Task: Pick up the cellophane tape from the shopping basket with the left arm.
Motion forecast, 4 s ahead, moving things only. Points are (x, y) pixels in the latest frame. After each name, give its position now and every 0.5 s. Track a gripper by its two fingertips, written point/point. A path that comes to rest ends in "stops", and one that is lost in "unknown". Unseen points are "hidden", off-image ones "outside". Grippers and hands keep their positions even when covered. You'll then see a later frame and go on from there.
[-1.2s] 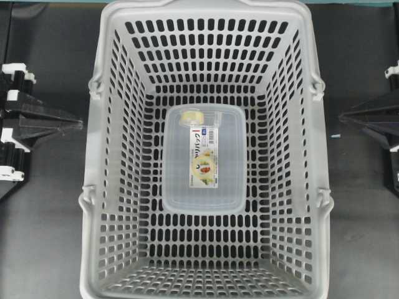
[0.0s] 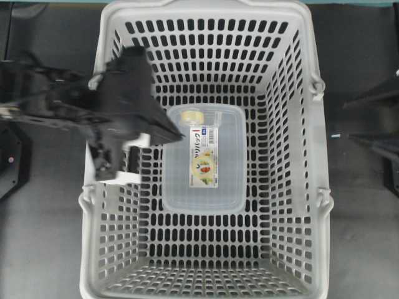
yellowish cellophane tape roll: (204, 167) (204, 167) (204, 167) (204, 167) (204, 167) (204, 167) (204, 165) (208, 159) (212, 158)
left gripper: (183, 135)/(181, 138) (190, 136)/(188, 148) (196, 136)/(194, 159) (201, 138)/(199, 167) (200, 142)/(198, 167) (200, 146)/(197, 167) (200, 153)/(199, 159) (201, 146)/(200, 152) (204, 145)/(203, 151)
right gripper: (343, 105)/(347, 136) (343, 106)/(348, 140) (343, 107)/(349, 144) (343, 107)/(349, 147) stops

